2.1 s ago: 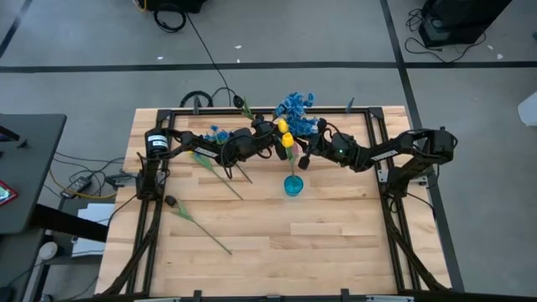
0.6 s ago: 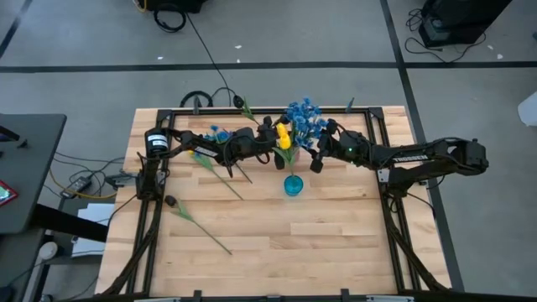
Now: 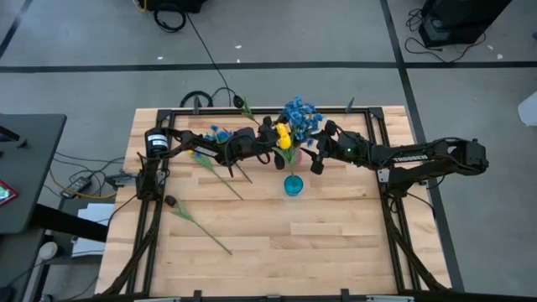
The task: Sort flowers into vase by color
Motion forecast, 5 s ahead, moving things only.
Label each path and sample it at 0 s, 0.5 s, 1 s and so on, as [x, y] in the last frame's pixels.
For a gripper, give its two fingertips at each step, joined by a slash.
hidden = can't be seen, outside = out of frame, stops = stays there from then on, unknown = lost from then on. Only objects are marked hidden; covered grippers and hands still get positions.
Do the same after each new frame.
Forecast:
robot's left gripper: [296, 134]/[298, 139] [296, 135]/[297, 138] [296, 136]/[297, 139] [296, 136]/[297, 139] [296, 139]/[297, 142] [295, 142]/[296, 145] [295, 142]/[296, 145] [295, 140]/[297, 149] [287, 135]/[291, 149] [270, 144]/[276, 158] [260, 153]/[266, 166]

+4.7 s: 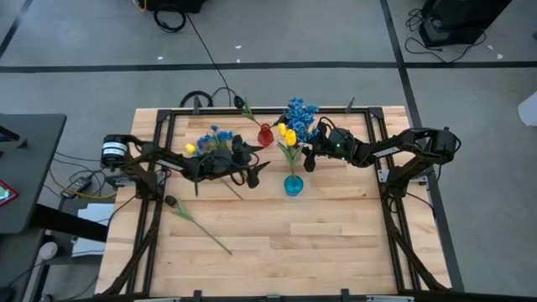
robot's left gripper: [264, 148]/[270, 161] [256, 154]/[262, 167] [249, 151]/[256, 164] [245, 153]/[251, 166] [226, 151]/[233, 164] [222, 151]/[230, 161] [221, 145]/[230, 152] [224, 161]/[232, 163] [232, 161]/[239, 163] [244, 173]/[249, 177] [224, 196]/[230, 200]
robot's right gripper: [293, 146]/[295, 140] [295, 150]/[298, 141] [305, 150]/[309, 138] [317, 149]/[322, 138] [328, 144]/[334, 133] [328, 147]/[332, 137] [326, 156]/[329, 144] [323, 159]/[327, 147] [324, 154]/[329, 141] stops

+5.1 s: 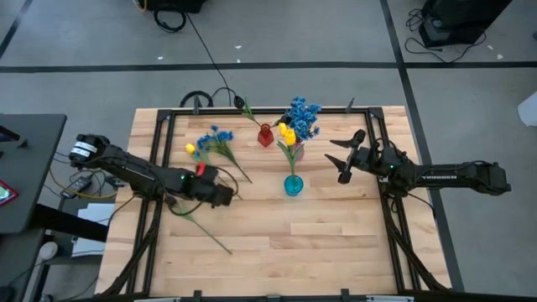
small blue flower bunch: [223, 151] [223, 151] [223, 151] [229, 151] [242, 150] stops
yellow tulip: [212, 170] [212, 170] [212, 170] [212, 171] [212, 170] [218, 157] [231, 145] [247, 154] [261, 177] [263, 182] [252, 177]
robot's left gripper: [217, 186]/[224, 189] [211, 178]/[218, 177] [211, 174]/[219, 171] [212, 173]/[215, 172] [210, 177]/[210, 177] [217, 164]/[217, 164] [229, 144]/[229, 144] [239, 156]/[239, 156] [259, 176]/[259, 176] [262, 182]/[263, 183] [250, 177]/[251, 177]
robot's right gripper: [325, 154]/[330, 141] [329, 146]/[335, 131] [323, 154]/[327, 139] [322, 160]/[326, 145] [323, 163]/[326, 148] [326, 159]/[330, 144] [327, 157]/[331, 143] [331, 166]/[331, 152] [334, 172]/[332, 158] [331, 181]/[329, 168] [324, 191]/[321, 178]

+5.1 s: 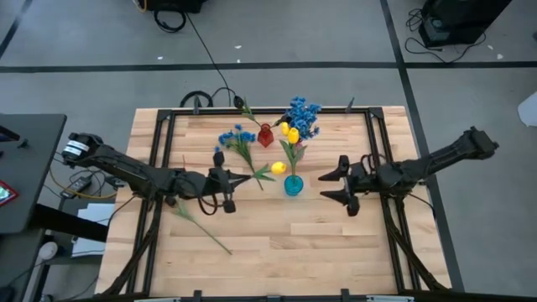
yellow tulip: [250, 176] [262, 181] [263, 186] [265, 190] [266, 193] [268, 189] [274, 191] [274, 186] [277, 182] [281, 179] [295, 176]
robot's left gripper: [251, 176]/[251, 177] [259, 182]/[259, 183] [261, 183]/[261, 184] [260, 194]/[260, 194] [261, 195]/[261, 196] [262, 190]/[262, 191] [268, 192]/[268, 193] [268, 190]/[268, 192] [268, 182]/[269, 193] stops
robot's right gripper: [320, 193]/[318, 179] [302, 204]/[300, 190] [281, 209]/[282, 193] [264, 204]/[268, 187] [260, 196]/[262, 179] [260, 198]/[261, 181] [260, 193]/[260, 185] [260, 191]/[260, 187] [260, 189]/[260, 186] [272, 183]/[272, 180] [291, 187]/[291, 184]

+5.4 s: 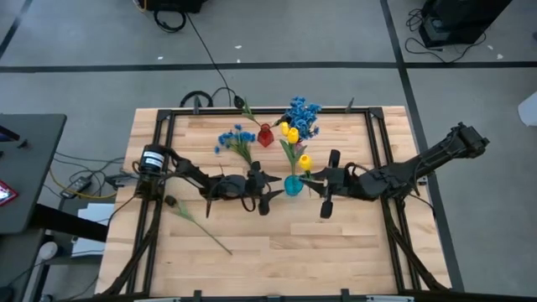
yellow tulip: [306, 174] [309, 175] [305, 174] [304, 172] [302, 170] [301, 169] [297, 169] [289, 169] [298, 169] [299, 171] [299, 174]
robot's left gripper: [281, 179]/[284, 190] [284, 175]/[289, 195] [291, 175]/[295, 195] [295, 175]/[299, 194] stops
robot's right gripper: [299, 180]/[300, 178] [298, 180]/[299, 177] [295, 181]/[296, 178] [292, 178]/[293, 175] [292, 174]/[293, 171] [294, 171]/[295, 168] [291, 167]/[292, 165] [285, 169]/[286, 167] [293, 170]/[294, 168] [294, 174]/[295, 171] [294, 179]/[297, 169]

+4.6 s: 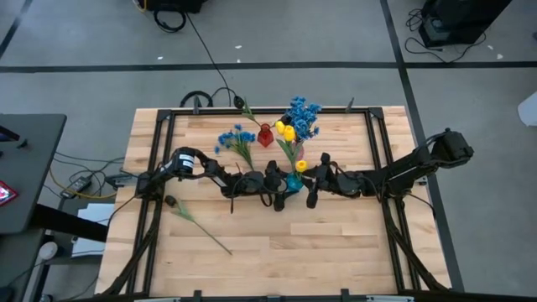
black tulip: [197, 224] [197, 224] [197, 224] [197, 224] [197, 224] [197, 224] [197, 224] [199, 223] [209, 217] [222, 210] [227, 201]
robot's left gripper: [295, 176]/[298, 190] [294, 174]/[298, 192] [276, 167]/[282, 185] [259, 187]/[265, 201] [231, 209]/[236, 221] [212, 224]/[212, 237] [201, 221]/[200, 231] [202, 222]/[202, 224] [208, 216]/[208, 217] [228, 212]/[227, 212] [232, 202]/[231, 202]
robot's right gripper: [293, 175]/[295, 172] [296, 179]/[301, 168] [308, 182]/[313, 170] [312, 193]/[315, 180] [317, 201]/[317, 187] [320, 213]/[317, 198] [319, 211]/[317, 197] [319, 209]/[317, 194] [317, 213]/[314, 200] [314, 231]/[309, 219] [293, 238]/[292, 225]

